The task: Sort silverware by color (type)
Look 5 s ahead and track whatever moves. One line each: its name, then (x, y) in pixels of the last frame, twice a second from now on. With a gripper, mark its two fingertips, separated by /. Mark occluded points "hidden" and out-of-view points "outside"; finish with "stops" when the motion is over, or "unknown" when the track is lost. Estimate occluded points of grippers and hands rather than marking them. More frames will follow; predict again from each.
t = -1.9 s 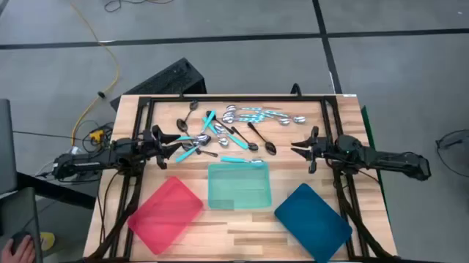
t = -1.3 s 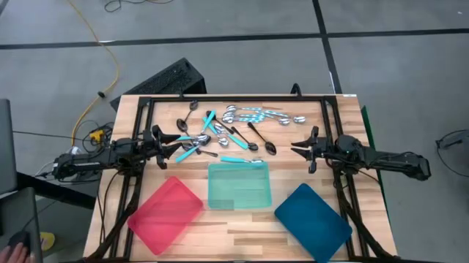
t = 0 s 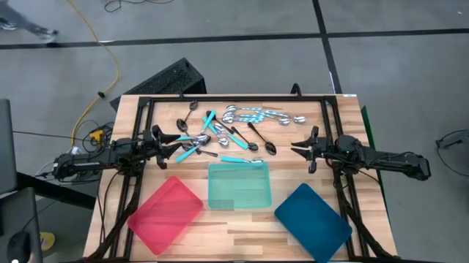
robot's left gripper: (181, 137)/(182, 144) (180, 135)/(182, 142) (180, 135)/(182, 141) (180, 135)/(182, 141) (181, 136)/(182, 142) (180, 135)/(182, 141) (180, 134)/(181, 138) (179, 132)/(181, 137) (179, 133)/(180, 136) (177, 130)/(180, 135) (177, 129)/(179, 133)

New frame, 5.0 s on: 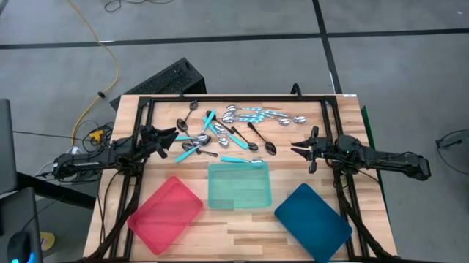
robot's left gripper: (177, 129)/(179, 133) (175, 127)/(176, 128) (171, 122)/(169, 123) (162, 116)/(158, 120) (182, 105)/(182, 110) (172, 112)/(174, 118) (176, 119)/(180, 124) (182, 117)/(187, 124) (182, 120)/(187, 125) stops
robot's right gripper: (290, 148)/(291, 144) (292, 141)/(293, 136) (293, 139)/(294, 136) (335, 115)/(333, 111) (344, 104)/(344, 100) (295, 119)/(297, 116) (275, 134)/(278, 128) (264, 135)/(270, 126) (262, 138)/(268, 130) (261, 142)/(267, 135) (265, 143)/(271, 136)

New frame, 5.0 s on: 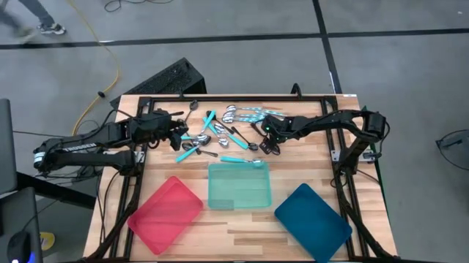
black spoon: (266, 140) (270, 140) (273, 139) (274, 134) (284, 153) (297, 187) (307, 202) (319, 213) (321, 216) (320, 220) (318, 222)
robot's right gripper: (266, 143)/(272, 137) (270, 145)/(271, 145) (270, 139)/(270, 139) (270, 127)/(270, 127) (282, 156)/(282, 156) (296, 188)/(296, 188) (303, 201)/(304, 201) (314, 211)/(315, 210) (321, 217)/(322, 216) (318, 214)/(319, 213) (315, 220)/(316, 219)

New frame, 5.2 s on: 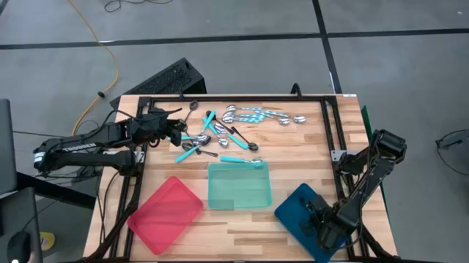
teal-handled spoon: (188, 138) (188, 138) (188, 138) (188, 138) (188, 138) (187, 138) (186, 139) (187, 136) (191, 128) (196, 121) (202, 119)
robot's left gripper: (180, 121)/(185, 124) (180, 123)/(185, 127) (183, 128)/(188, 132) (184, 133)/(189, 138) (183, 133)/(187, 142) (185, 132)/(188, 141) (185, 136)/(188, 144) (186, 138)/(187, 139) (189, 132)/(190, 133) (199, 118)/(199, 119) (202, 115)/(202, 116)
robot's right gripper: (314, 219)/(316, 218) (312, 224)/(319, 220) (310, 220)/(316, 215) (289, 184)/(293, 180) (278, 168)/(283, 161) (278, 167)/(284, 160) (278, 167)/(284, 160) (278, 167)/(284, 160) (274, 164)/(279, 157) (257, 140)/(263, 133) (228, 131)/(231, 124)

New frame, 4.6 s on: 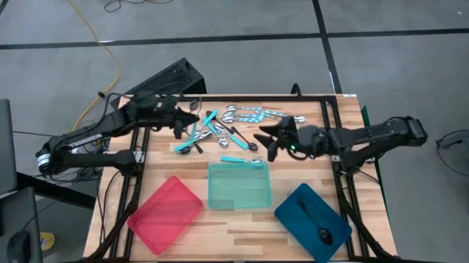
teal-handled spoon: (196, 119) (203, 119) (208, 118) (212, 117) (213, 116) (214, 115) (214, 114) (220, 116) (229, 120) (234, 134) (235, 155)
robot's left gripper: (199, 117)/(199, 117) (205, 115)/(205, 116) (208, 118)/(208, 118) (211, 116)/(211, 116) (215, 117)/(216, 118) (216, 117)/(216, 118) (215, 115)/(215, 117) (213, 118)/(214, 125) (196, 109)/(199, 116) (178, 103)/(182, 109) (175, 105)/(180, 111)
robot's right gripper: (252, 135)/(257, 128) (222, 134)/(225, 127) (212, 133)/(215, 124) (208, 130)/(212, 121) (207, 133)/(211, 124) (208, 133)/(209, 129) (208, 132)/(209, 129) (213, 124)/(214, 122) (232, 121)/(234, 118) (232, 158)/(234, 155) (237, 179)/(240, 176)

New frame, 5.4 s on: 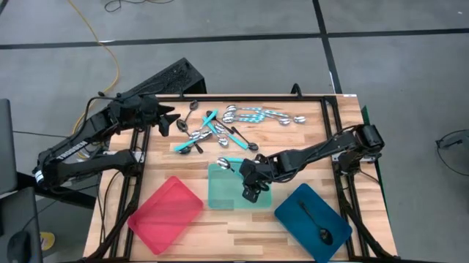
teal-handled spoon: (235, 172) (236, 178) (236, 180) (240, 181) stops
robot's left gripper: (175, 109)/(180, 114) (174, 112)/(179, 117) (169, 110)/(176, 114) (169, 109)/(176, 114) (170, 110)/(176, 114) (171, 113)/(177, 117) (171, 114)/(177, 119) (171, 114)/(177, 120) (174, 111)/(179, 117) (182, 107)/(188, 112) (190, 104)/(196, 109)
robot's right gripper: (243, 183)/(245, 180) (246, 187)/(246, 183) (245, 190)/(246, 186) (250, 190)/(252, 185) (248, 193)/(250, 186) (237, 186)/(238, 178) (237, 150)/(238, 142) (261, 116)/(264, 108) (288, 101)/(292, 95) (292, 106)/(295, 100) (290, 115)/(292, 109)

